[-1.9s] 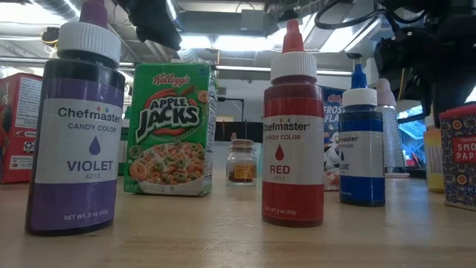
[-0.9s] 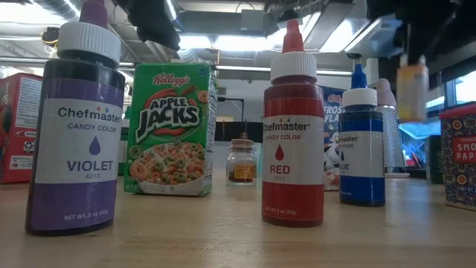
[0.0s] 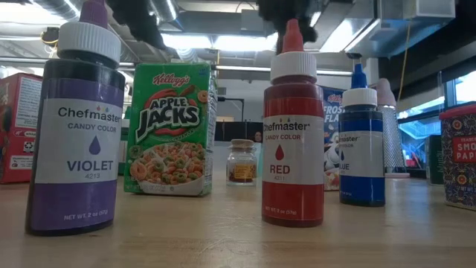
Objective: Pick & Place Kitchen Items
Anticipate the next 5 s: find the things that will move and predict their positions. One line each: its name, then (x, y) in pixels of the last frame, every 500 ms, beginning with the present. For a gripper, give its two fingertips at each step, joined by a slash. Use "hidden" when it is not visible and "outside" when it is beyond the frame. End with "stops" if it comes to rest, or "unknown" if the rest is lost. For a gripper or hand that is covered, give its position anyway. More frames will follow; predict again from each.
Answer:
yellow candy color bottle: hidden (248, 99) (241, 125) (243, 137) (245, 141) (244, 145) (244, 149) stops
robot's left gripper: (165, 49)/(162, 43) (162, 37)/(157, 30) (167, 51)/(162, 45) (166, 47)/(161, 41) (165, 47)/(161, 41) (165, 48)/(161, 41) (165, 48)/(161, 41) (165, 48)/(161, 41) (164, 48)/(160, 42) (164, 49)/(160, 42) (148, 28)/(144, 19)
robot's right gripper: (274, 64)/(279, 66) (246, 84)/(251, 86) (238, 112)/(243, 113) (240, 122)/(245, 122) (242, 125)/(247, 126) (242, 128)/(247, 129) (241, 134)/(247, 135) (241, 135)/(247, 136) (240, 135)/(248, 136) (249, 108)/(258, 110) (260, 88)/(268, 92)

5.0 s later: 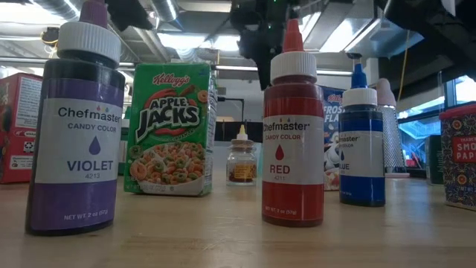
robot's left gripper: (150, 28)/(146, 19) (134, 15)/(129, 2) (136, 2)/outside outside outside outside outside outside outside outside outside
robot's right gripper: (261, 89)/(269, 93) (254, 64)/(259, 73) (266, 31)/(267, 47) (274, 18)/(274, 34) outside outside outside outside outside outside outside

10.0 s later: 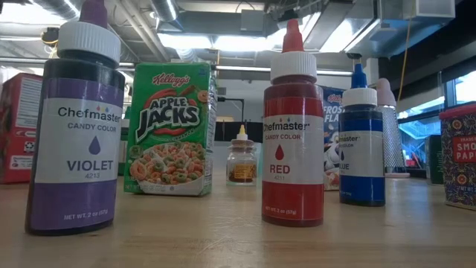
robot's left gripper: outside (81, 9)/outside (123, 51)/(118, 46) (148, 99)/(150, 96) (148, 121)/(151, 119) (146, 122)/(153, 122) (145, 125)/(155, 125) (146, 129)/(156, 129) (146, 129)/(156, 129) (143, 138)/(153, 138) (144, 143)/(154, 143)

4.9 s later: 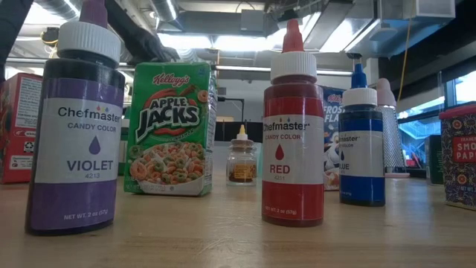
robot's left gripper: (144, 142)/(154, 142) (144, 143)/(154, 143) (144, 143)/(155, 143) (146, 138)/(158, 137) (146, 101)/(157, 98) (129, 61)/(136, 55) (117, 30)/(120, 19) (94, 32)/(93, 19) (104, 5)/outside (93, 45)/(73, 31) (110, 77)/(95, 69)

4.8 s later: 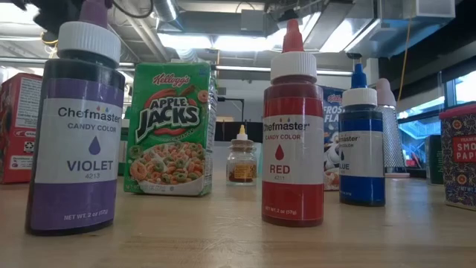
green candy color bottle: (129, 137) (129, 137) (129, 137) (129, 137) (130, 137) (132, 137) hidden hidden (178, 77) (189, 90) (207, 111)
robot's left gripper: (105, 65)/(88, 53) (114, 97)/(100, 89) (129, 108)/(118, 103) (128, 121)/(116, 115) (133, 134)/(120, 129) (132, 140)/(124, 137) (129, 138)/(122, 134) (140, 118)/(133, 115) (164, 70)/(158, 66) (201, 67)/(199, 63) (211, 106)/(210, 102)

